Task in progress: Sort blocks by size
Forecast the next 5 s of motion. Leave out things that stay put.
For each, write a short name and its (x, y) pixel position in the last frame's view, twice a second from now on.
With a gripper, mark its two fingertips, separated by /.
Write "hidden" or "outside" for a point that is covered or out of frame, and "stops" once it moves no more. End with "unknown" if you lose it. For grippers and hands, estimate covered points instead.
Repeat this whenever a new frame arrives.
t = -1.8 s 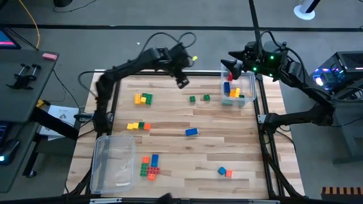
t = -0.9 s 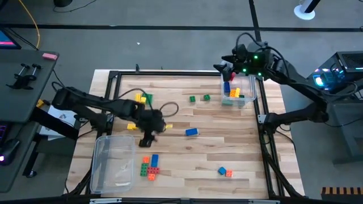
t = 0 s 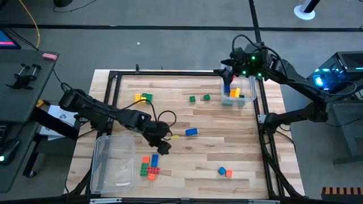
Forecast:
long blue brick: (155, 160) (155, 160) (155, 160) hidden hidden hidden (157, 156) (170, 136) (183, 115) (217, 83) (229, 79)
robot's left gripper: (162, 148)/(168, 153) (161, 149)/(164, 157) (154, 151)/(158, 159) (156, 159)/(164, 162) (152, 156)/(158, 158) (151, 156)/(157, 157) (154, 157)/(160, 158) (157, 157)/(162, 159) (183, 112)/(187, 114) (218, 78)/(221, 80) (231, 74)/(234, 76)
robot's right gripper: (214, 71)/(220, 63) (209, 93)/(212, 86) (209, 113)/(212, 104) (212, 118)/(214, 107) (212, 118)/(214, 107) (213, 119)/(215, 107) (213, 119)/(215, 107) (214, 119)/(215, 107) (227, 104)/(228, 93) (227, 88)/(231, 79) (224, 87)/(229, 77)

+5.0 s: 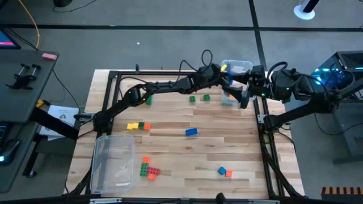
long blue brick: (192, 132) (192, 132) (192, 132) (194, 128) (207, 110) (219, 92) (232, 80) hidden (226, 90) hidden hidden
robot's left gripper: (231, 74)/(234, 76) (217, 94)/(221, 102) (195, 126)/(195, 138) (192, 122)/(193, 133) (191, 126)/(194, 136) (210, 95)/(212, 98) (235, 77)/(236, 80) (228, 84)/(233, 90) (196, 123)/(198, 133) (168, 92)/(174, 100) (158, 97)/(162, 107)
robot's right gripper: (224, 87)/(229, 77) (223, 87)/(228, 76) (214, 90)/(220, 81) (207, 93)/(214, 85) (211, 90)/(218, 81) (223, 98)/(232, 90) (223, 88)/(232, 81) (223, 87)/(232, 79) (222, 93)/(230, 84) (209, 103)/(215, 93) (189, 126)/(191, 116)

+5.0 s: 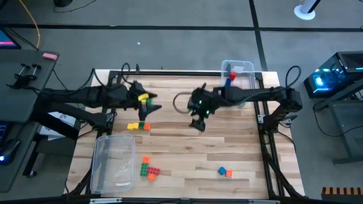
small orange brick: (229, 173) (229, 173) (229, 173) (229, 173) hidden hidden hidden (162, 133) (142, 141) (127, 148) (116, 150)
robot's left gripper: (158, 97)/(162, 107) (163, 128)/(162, 141) (163, 126)/(165, 138) (166, 121)/(170, 132) (166, 120)/(170, 130) (166, 119)/(170, 130) (158, 87)/(163, 100) (141, 76)/(138, 90) (142, 74)/(141, 87) (145, 75)/(145, 88) (145, 76)/(145, 88)
robot's right gripper: (189, 126)/(191, 116) (184, 142)/(187, 131) (219, 166)/(220, 154) (231, 180)/(233, 168) (228, 181)/(228, 168) (228, 179)/(228, 167) (221, 158)/(222, 152) (170, 139)/(170, 134) (144, 143)/(144, 138) (125, 153)/(125, 148) (124, 154)/(125, 139)

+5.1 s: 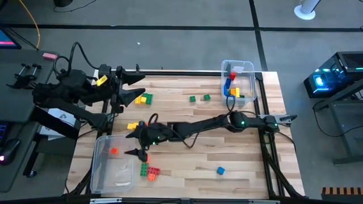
small orange brick: (114, 151) (116, 150) (116, 150) hidden hidden hidden hidden hidden (133, 148) stops
large clear plastic bin: (113, 164) (113, 164) (113, 164) (113, 164) (115, 164) (121, 163) (127, 162) stops
small orange brick: (146, 160) (146, 160) (146, 160) (146, 160) (146, 160) (149, 160) (153, 160) stops
long green brick: (144, 169) (144, 169) (144, 169) (144, 169) (144, 169) (147, 169) (151, 169) stops
long red brick: (154, 171) (154, 171) (154, 171) (154, 171) (154, 171) (157, 171) (161, 171) stops
robot's left gripper: (145, 76)/(145, 88) (148, 90)/(149, 102) (148, 127)/(150, 138) (122, 153)/(123, 154) (131, 157)/(131, 157) (142, 159)/(142, 159) (149, 157)/(149, 157) (128, 173)/(128, 173) (129, 188)/(129, 188) (125, 163)/(125, 163) (134, 112)/(134, 112)
robot's right gripper: (125, 151)/(126, 136) (168, 132)/(167, 124) (210, 141)/(211, 140) (220, 139)/(220, 139) (220, 138)/(220, 138) (219, 137)/(219, 137) (219, 137)/(219, 137) (219, 136)/(219, 136) (218, 136)/(218, 136) (215, 143)/(215, 143) (224, 178)/(224, 169)

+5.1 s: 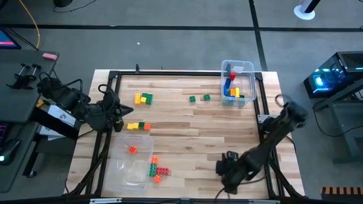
long blue brick: (228, 83) (228, 83) (228, 83) (228, 83) (228, 83) (228, 83) (228, 83) (228, 83) (240, 76) (251, 75) hidden
long blue brick: (226, 90) (226, 90) (226, 90) (226, 90) (226, 90) (226, 90) hidden hidden (241, 78) stops
small blue brick: hidden hidden hidden (178, 132) (144, 143) (133, 160) (130, 165) stops
small clear plastic bin: (238, 83) (238, 83) (238, 83) (238, 83) (238, 83) (238, 83) (238, 83) (239, 83) (246, 79) (253, 76) (255, 77)
red brick: (233, 75) (233, 75) (233, 75) (233, 75) (233, 75) (233, 75) (233, 75) (233, 75) (245, 81) hidden hidden
yellow brick: (235, 92) (235, 92) (235, 92) (235, 92) (235, 92) (235, 92) (235, 92) hidden (244, 83) stops
robot's left gripper: (133, 109)/(133, 109) (134, 108)/(134, 108) (139, 105)/(139, 105) (135, 81)/(135, 81) (139, 81)/(139, 81) (139, 81)/(139, 81) (147, 83)/(147, 83) (144, 94)/(146, 95) (131, 98)/(140, 98) (136, 94)/(144, 94) (136, 93)/(144, 93)
robot's right gripper: (223, 180)/(224, 169) (216, 176)/(222, 166) (218, 172)/(219, 168) (179, 135)/(180, 130) (139, 149)/(139, 144) (142, 149)/(142, 135) (179, 118)/(179, 106) (203, 110)/(207, 100) (216, 121)/(217, 111) (208, 115)/(209, 105) (210, 82)/(218, 75)

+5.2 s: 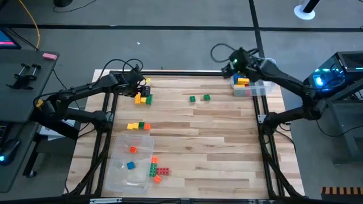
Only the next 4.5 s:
long blue brick: hidden (252, 77) hidden hidden hidden hidden (229, 90) (229, 91) (230, 92) hidden
long blue brick: (240, 76) (242, 76) hidden hidden hidden hidden (225, 96) (227, 97) (229, 99) (234, 102)
small clear plastic bin: (255, 77) (255, 77) (250, 78) (245, 80) (241, 82) (241, 87) (241, 91) (242, 93) (243, 95) (247, 96)
red brick: hidden hidden hidden hidden (238, 94) (238, 99) (238, 103) (240, 104) (242, 105) (247, 106)
yellow brick: (242, 82) (242, 82) hidden hidden hidden hidden (232, 100) (233, 101) (235, 103) (241, 106)
robot's left gripper: (137, 93)/(145, 93) (138, 92)/(146, 94) (140, 91)/(148, 92) (140, 91)/(149, 93) (141, 92)/(149, 93) (143, 90)/(151, 91) (145, 90)/(152, 91) (146, 91)/(154, 92) stops
robot's right gripper: (228, 67)/(238, 64) (238, 66)/(238, 65) (231, 66)/(231, 66) (223, 78)/(223, 78) (229, 97)/(229, 97) (242, 105)/(242, 105) (239, 102)/(239, 102) (216, 86)/(216, 86) (221, 95)/(221, 95) (226, 98)/(226, 98)

